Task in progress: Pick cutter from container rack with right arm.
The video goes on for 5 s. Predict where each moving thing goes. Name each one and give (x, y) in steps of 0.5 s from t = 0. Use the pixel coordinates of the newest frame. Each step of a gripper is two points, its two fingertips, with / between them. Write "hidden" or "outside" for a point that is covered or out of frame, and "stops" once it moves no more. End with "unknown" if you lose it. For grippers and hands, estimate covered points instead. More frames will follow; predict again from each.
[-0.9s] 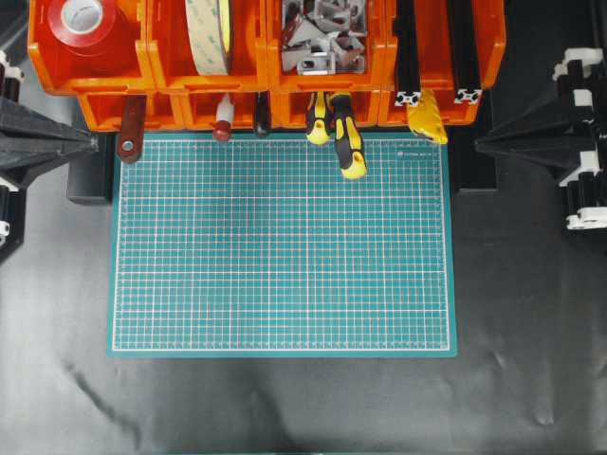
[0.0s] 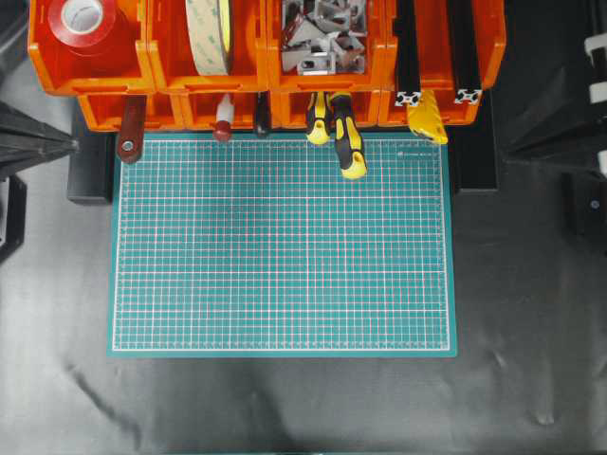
yellow utility cutter: (423, 104) (423, 104) (423, 104) (423, 104) (423, 104) (423, 104) (423, 104) (422, 104) (422, 106) (418, 129) (387, 209)
robot's left gripper: (80, 140)/(79, 148) (74, 141)/(74, 150) (74, 146)/(73, 155) (74, 151)/(73, 159) (75, 153)/(73, 162) (81, 164)/(80, 172) (81, 164)/(79, 172) (80, 164)/(79, 173) (80, 164)/(79, 172) (75, 162)/(74, 171) (69, 152)/(67, 160)
robot's right gripper: (511, 159)/(510, 146) (461, 193)/(461, 181) (454, 212)/(455, 201) (433, 235)/(441, 166) (417, 205)/(424, 148) (410, 179)/(421, 122) (411, 167)/(422, 113) (410, 163)/(415, 130) (410, 164)/(415, 135) (415, 180)/(422, 152) (427, 255)/(435, 227)

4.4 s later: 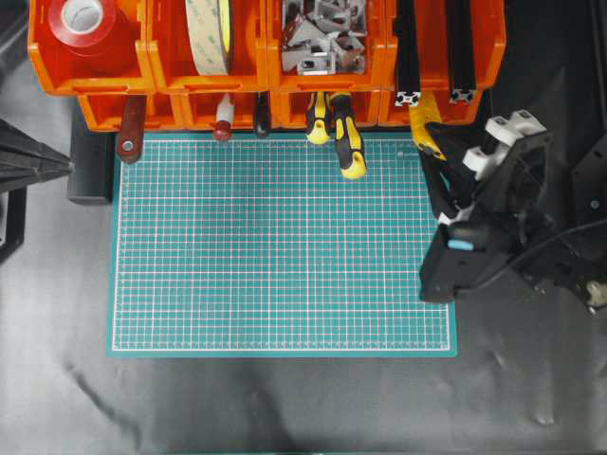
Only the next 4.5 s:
yellow utility cutter: (424, 115) (393, 195) (361, 275) (329, 330) (296, 289) (262, 249) (263, 245) (264, 243) (271, 241) (279, 239)
robot's left gripper: (77, 163)/(75, 171) (70, 152)/(69, 160) (44, 142)/(42, 150) (25, 135)/(23, 143) (30, 136)/(28, 144) (31, 132)/(29, 140) (28, 120)/(26, 129) (16, 116)/(14, 124) (7, 117)/(5, 125) (4, 119)/(2, 127)
robot's right gripper: (413, 176)/(420, 148) (426, 231)/(434, 203) (415, 371)/(419, 349) (338, 418)/(329, 401) (299, 354)/(285, 335) (275, 304)/(261, 285) (285, 303)/(270, 284) (285, 303)/(270, 283) (301, 313)/(275, 267) (303, 334)/(282, 280)

